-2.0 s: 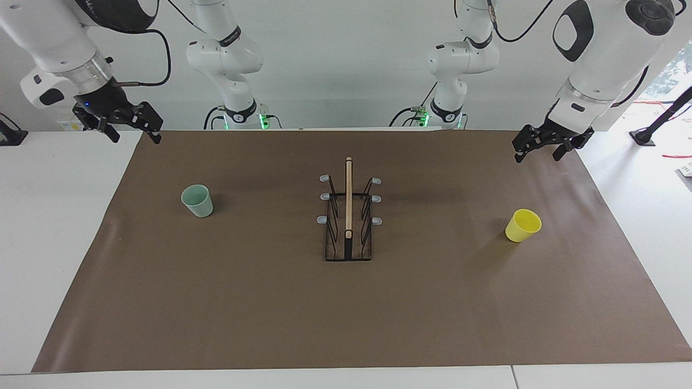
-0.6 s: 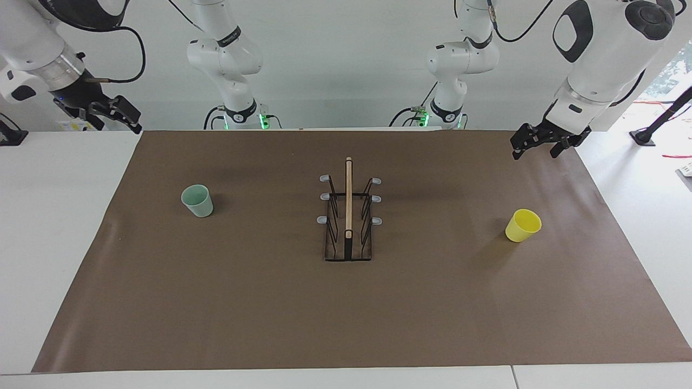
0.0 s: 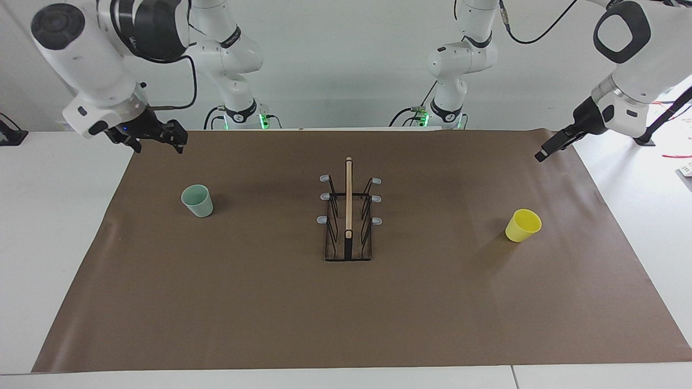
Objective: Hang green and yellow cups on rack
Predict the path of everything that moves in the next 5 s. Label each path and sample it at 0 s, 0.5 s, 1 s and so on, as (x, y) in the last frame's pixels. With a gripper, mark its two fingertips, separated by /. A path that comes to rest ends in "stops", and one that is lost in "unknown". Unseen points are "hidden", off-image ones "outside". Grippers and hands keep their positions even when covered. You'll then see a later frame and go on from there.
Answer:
green cup: (197, 201) (197, 201) (197, 201) (197, 201) (197, 201) (197, 201) (197, 201) (197, 201) (196, 199) (191, 195) (174, 194)
yellow cup: (522, 225) (522, 225) (522, 225) (522, 225) (522, 225) (522, 225) (522, 226) (526, 226) (518, 212) (477, 198) (429, 185)
robot's left gripper: (541, 158)/(561, 147) (552, 204)/(550, 180) (562, 226)/(549, 199) (544, 236)/(526, 212) (540, 235)/(519, 213) (528, 240)/(507, 218) (525, 242)/(504, 221) (528, 245)/(512, 230) (538, 232)/(522, 217) (486, 221)/(480, 204) (437, 205)/(440, 189)
robot's right gripper: (140, 149)/(179, 150) (165, 185)/(202, 183) (193, 194)/(224, 187) (205, 205)/(228, 189) (210, 213)/(227, 191) (216, 218)/(226, 193) (209, 214)/(217, 189) (201, 218)/(208, 193) (193, 216)/(200, 192) (187, 211)/(194, 194) (169, 208)/(183, 195)

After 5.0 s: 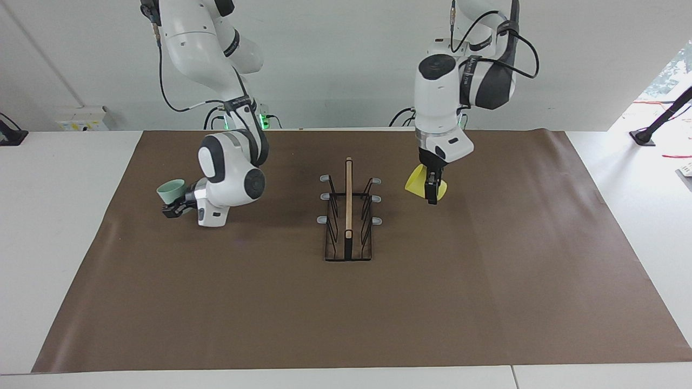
green cup: (173, 193) (176, 196) (180, 196) (196, 182) (212, 175) (250, 159) (300, 155) (318, 170) (322, 176) (326, 182) (327, 187)
yellow cup: (425, 184) (399, 178) (394, 178) (383, 177) (374, 186) (372, 190) stops
robot's left gripper: (435, 204)/(438, 188) (407, 193)/(413, 178) (403, 192)/(409, 179) (393, 190)/(398, 177) (381, 186)/(386, 172) (386, 183)/(396, 164) (431, 183)/(453, 166) (480, 184)/(508, 175) (515, 163)/(547, 159) (522, 150)/(554, 146) (520, 149)/(553, 146)
robot's right gripper: (166, 208)/(181, 195) (158, 200)/(180, 191) (173, 204)/(192, 190) (195, 192)/(212, 175) (214, 191)/(225, 169) (264, 174)/(268, 148) (312, 169)/(317, 146) (327, 184)/(334, 163) (331, 191)/(338, 171) (333, 196)/(339, 176) (325, 199)/(334, 171)

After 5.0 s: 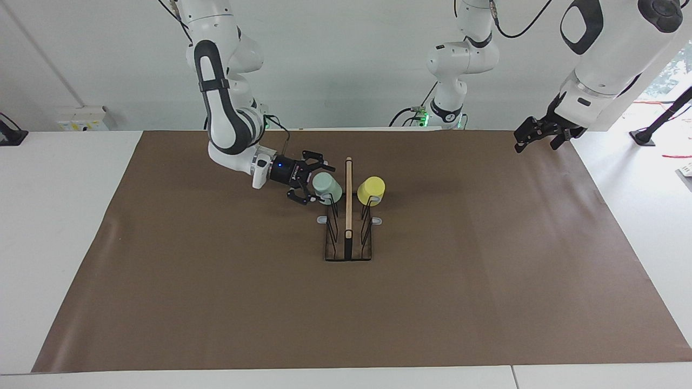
robot's right gripper: (326, 199)/(335, 172) (303, 197)/(314, 167) (263, 204)/(275, 172) (211, 210)/(235, 186) (159, 187)/(196, 176) (147, 148)/(185, 143) (128, 144)/(167, 142) stops

